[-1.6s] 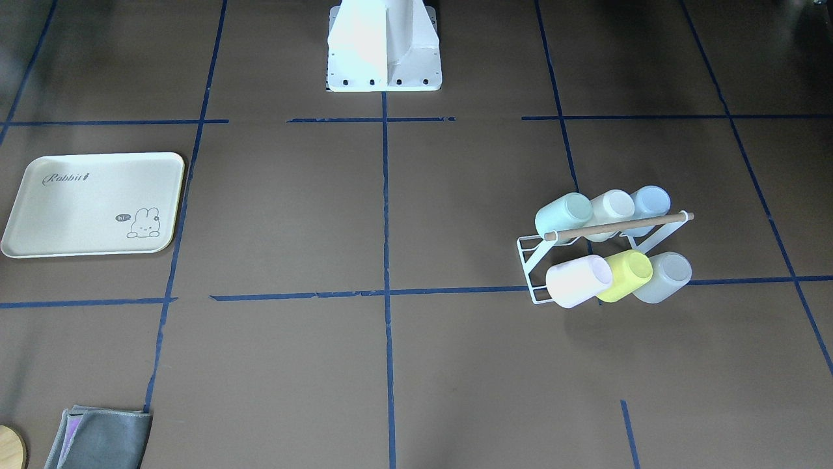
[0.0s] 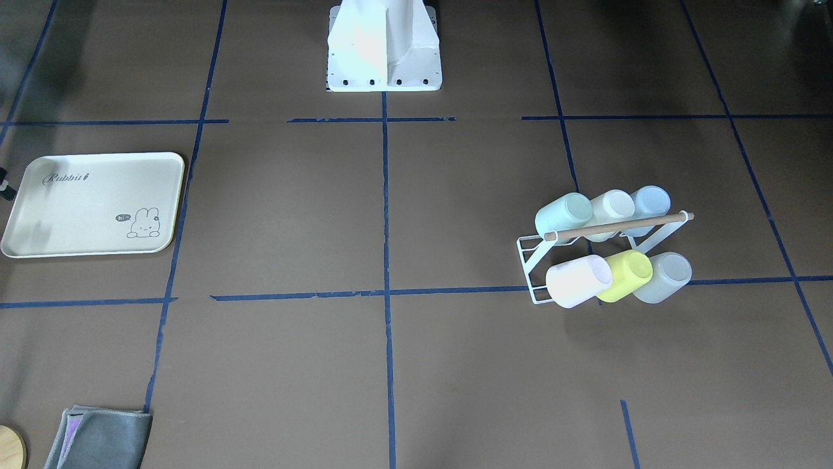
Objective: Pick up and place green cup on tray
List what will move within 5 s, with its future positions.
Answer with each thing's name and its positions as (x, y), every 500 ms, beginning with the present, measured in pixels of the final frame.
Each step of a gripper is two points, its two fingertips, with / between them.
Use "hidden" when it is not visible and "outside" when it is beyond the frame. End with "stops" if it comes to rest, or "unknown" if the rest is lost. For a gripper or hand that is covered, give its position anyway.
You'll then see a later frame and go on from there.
white rabbit tray: (94, 205) (94, 205) (94, 205) (92, 205) (96, 204) (109, 201) (129, 201) (225, 222) (300, 231) (342, 222) (383, 212)
robot's right gripper: (19, 195)/outside (43, 194)/(11, 198) (43, 195)/(18, 198) (37, 196)/(24, 198) (33, 196)/(27, 196) (38, 193)/(35, 193) (61, 191)/(59, 191) (126, 215)/(124, 216) (252, 222)/(250, 223) (313, 208)/(310, 208) (316, 204)/(314, 204)

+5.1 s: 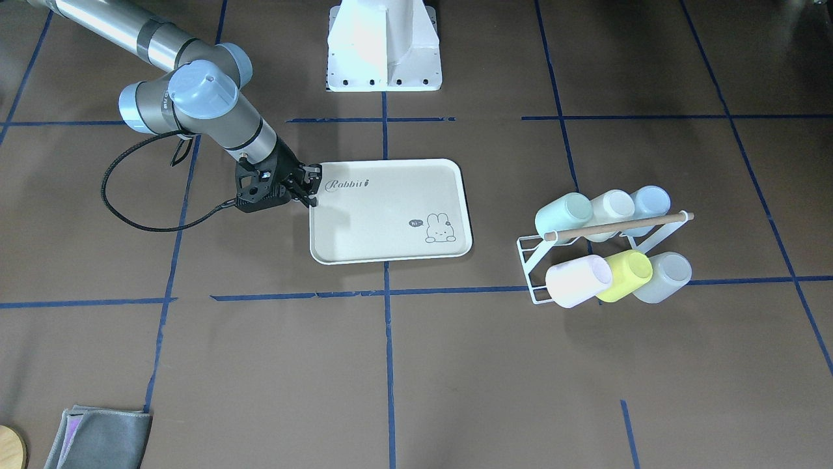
robot's left gripper: outside outside outside outside outside outside outside outside outside (782, 232)/(713, 197) (635, 207)/(593, 174)
robot's right gripper: (315, 204)/(313, 204) (310, 206)/(307, 207) (319, 200)/(294, 205) (287, 204)/(239, 208) (139, 235)/(77, 246) outside outside outside stops

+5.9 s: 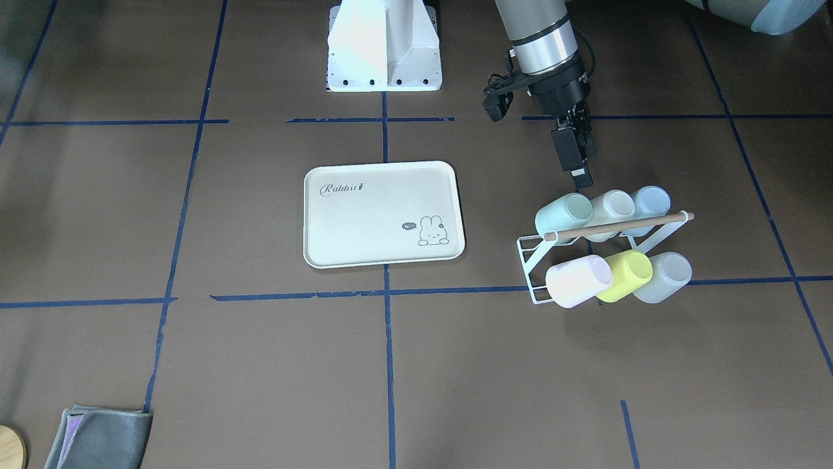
green cup: (564, 218) (564, 218) (564, 218) (564, 218) (564, 218) (564, 218) (565, 219) (568, 220) (570, 221) (575, 219) (581, 210)
robot's left gripper: (585, 186)/(590, 157) (566, 180)/(584, 151) (558, 191)/(579, 162) (551, 201)/(574, 171) (546, 218)/(569, 190) (544, 232)/(566, 204) (545, 243)/(567, 216) (548, 246)/(569, 219) (554, 246)/(570, 225) (558, 244)/(572, 225) (564, 236)/(578, 217)

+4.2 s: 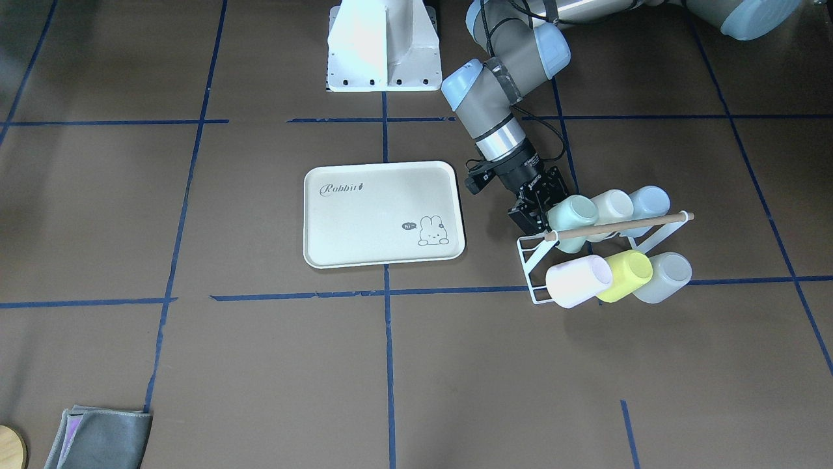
green cup: (571, 221) (577, 217) (584, 204) (581, 187) (564, 167) (548, 146) (506, 145) (466, 156) (436, 196) (413, 209) (398, 203)
robot's left gripper: (556, 245)/(570, 226) (561, 242)/(574, 223) (569, 227)/(582, 209) (574, 211)/(588, 193) (578, 180)/(588, 164) (539, 169)/(530, 158) (484, 158)/(459, 146) (427, 189)/(398, 170) (424, 221)/(397, 200) (419, 224)/(395, 204) (393, 216)/(370, 196)

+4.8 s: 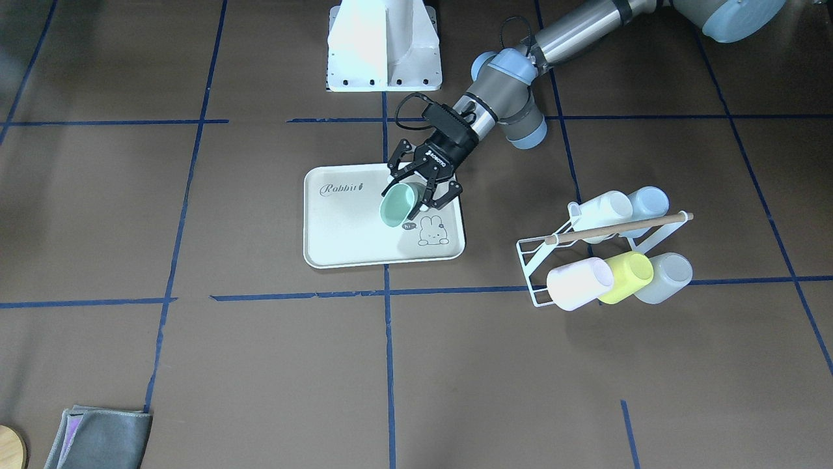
green cup: (402, 203) (392, 202) (383, 201) (384, 202) (385, 202) (387, 203) (387, 204) (387, 208) (389, 211) stops
robot's left gripper: (405, 218)/(382, 198) (388, 216)/(363, 194) (390, 217)/(363, 194) (393, 219)/(367, 196) (394, 219)/(367, 196) (395, 220)/(368, 196) (395, 220)/(368, 196) (403, 222)/(375, 197) (405, 222)/(375, 197) (408, 224)/(375, 195) (414, 204)/(380, 173)

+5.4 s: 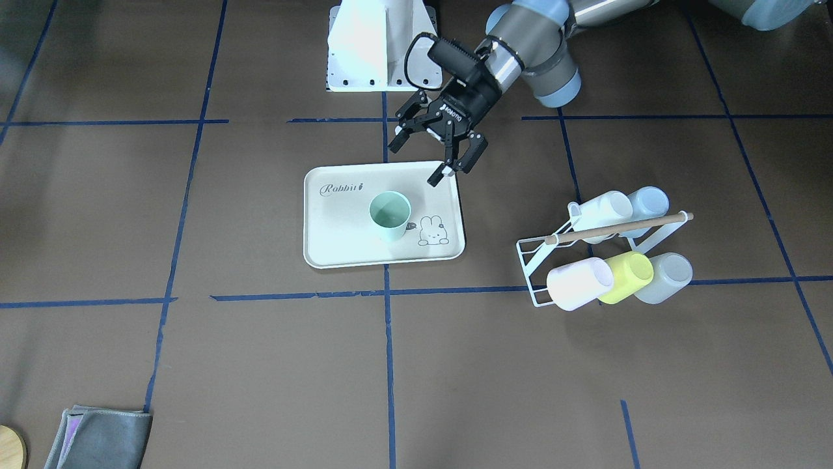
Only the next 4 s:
robot's left gripper: (430, 180)/(395, 150) (500, 161)/(459, 133) (651, 182)/(599, 150) outside/(801, 185) outside outside outside stops

